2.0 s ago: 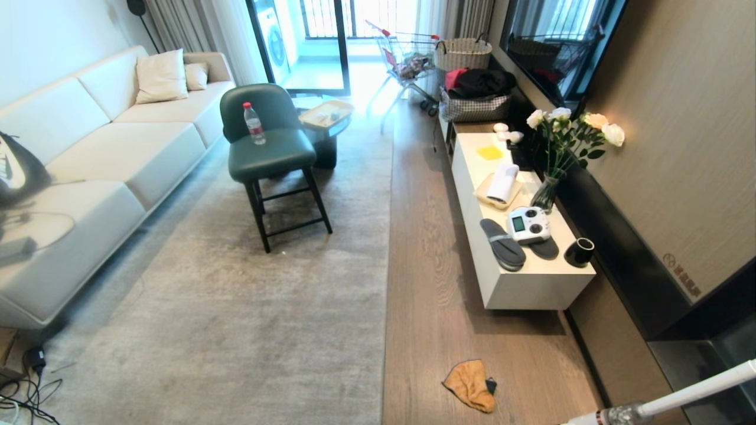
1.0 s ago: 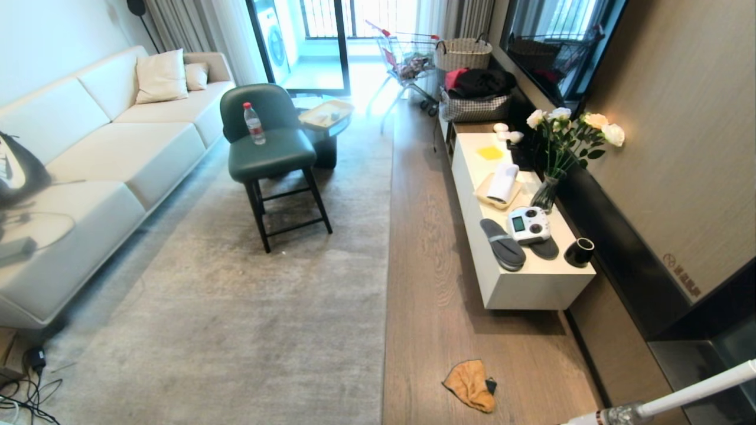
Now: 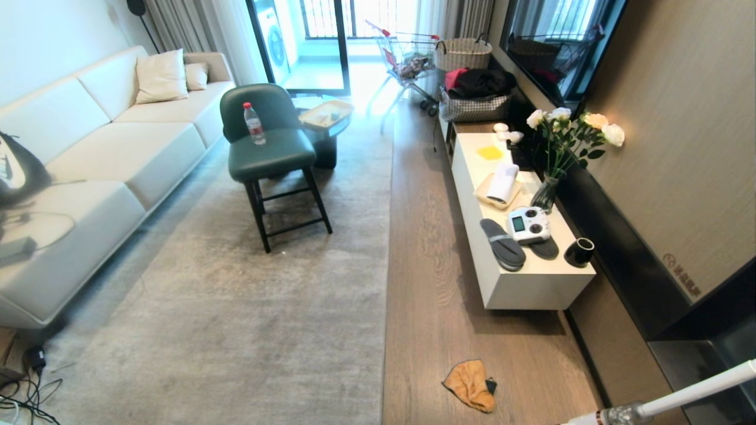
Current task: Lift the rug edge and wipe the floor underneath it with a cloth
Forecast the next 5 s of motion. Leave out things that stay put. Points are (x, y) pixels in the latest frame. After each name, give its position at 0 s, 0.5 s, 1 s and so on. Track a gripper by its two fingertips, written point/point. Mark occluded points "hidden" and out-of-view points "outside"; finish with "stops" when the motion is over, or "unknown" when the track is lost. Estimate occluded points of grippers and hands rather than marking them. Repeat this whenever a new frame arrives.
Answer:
orange cloth: (471, 385) (471, 385) (472, 383) (473, 382) (474, 379) (476, 375) (478, 371) (484, 363) (488, 355) (494, 347) (496, 344)

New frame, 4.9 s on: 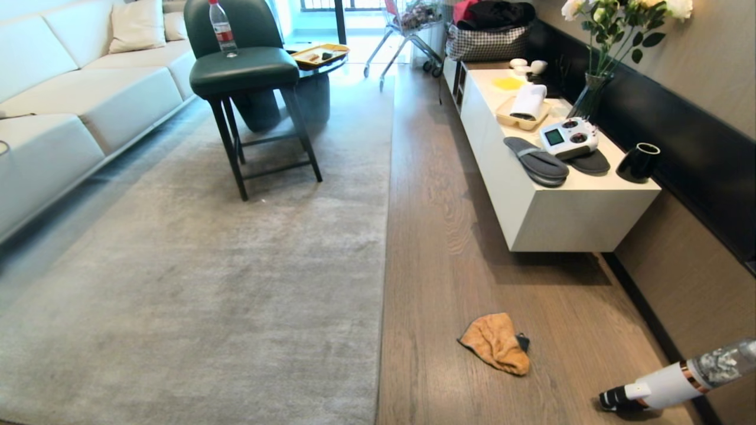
orange cloth: (496, 344) (496, 344) (497, 341) (497, 341) (497, 340) (499, 330) (501, 316) (504, 299) (510, 282) (516, 266) (522, 250)

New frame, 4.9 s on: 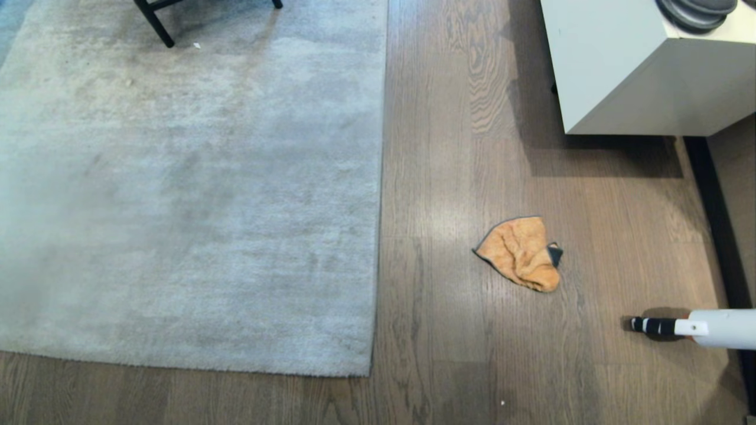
orange cloth: (521, 251) (531, 237) (542, 222) (556, 207) (574, 190) (592, 175) (600, 170) stops

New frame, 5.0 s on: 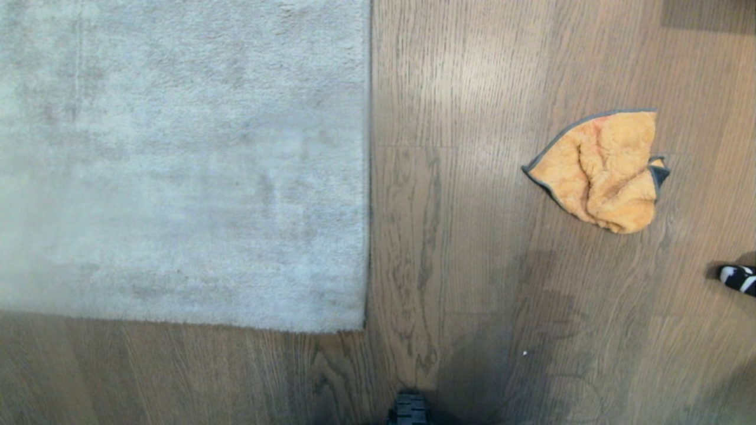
robot's right gripper: outside outside outside outside (676, 290)/(677, 290) (639, 255)/(667, 259) (629, 218)/(674, 231) (632, 198)/(683, 218) (621, 183)/(669, 209) (607, 185)/(654, 210) (602, 179)/(650, 205)

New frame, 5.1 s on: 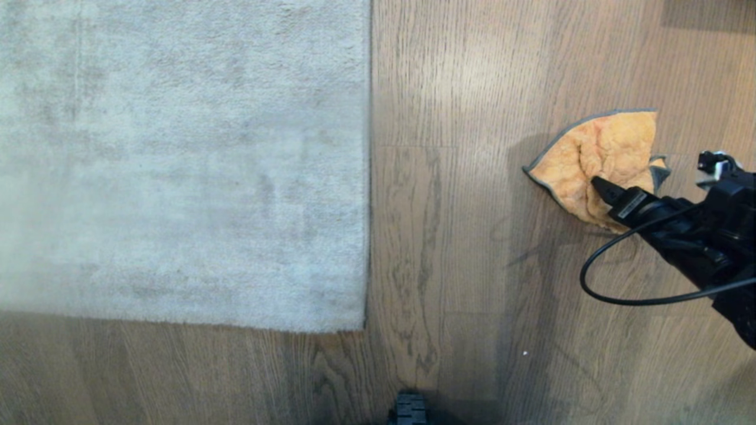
orange cloth: (600, 170) (600, 170) (600, 170) (614, 173) (664, 195) (701, 234) (727, 319) (732, 370) (729, 386) (735, 387) (735, 387)
robot's right gripper: (601, 179)/(649, 205) (610, 187)/(639, 202) (618, 191)/(622, 193) (641, 185)/(645, 187) (693, 203)/(697, 205) outside outside outside outside outside outside

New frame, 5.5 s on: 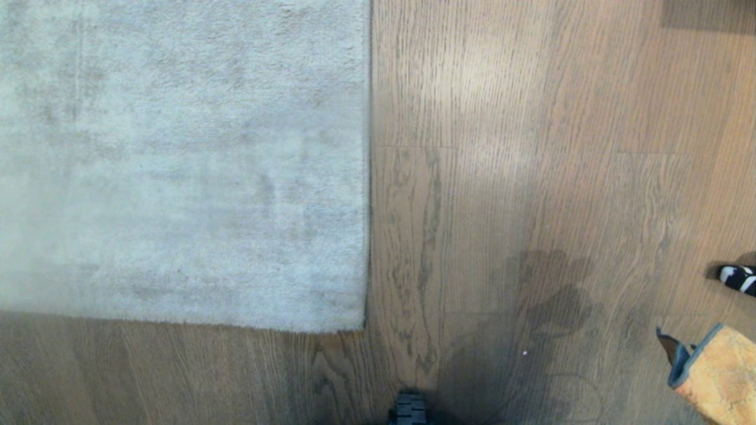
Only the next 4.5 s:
robot's left gripper: outside outside outside outside outside outside outside outside (151, 415)/(152, 416) (231, 355)/(232, 356)

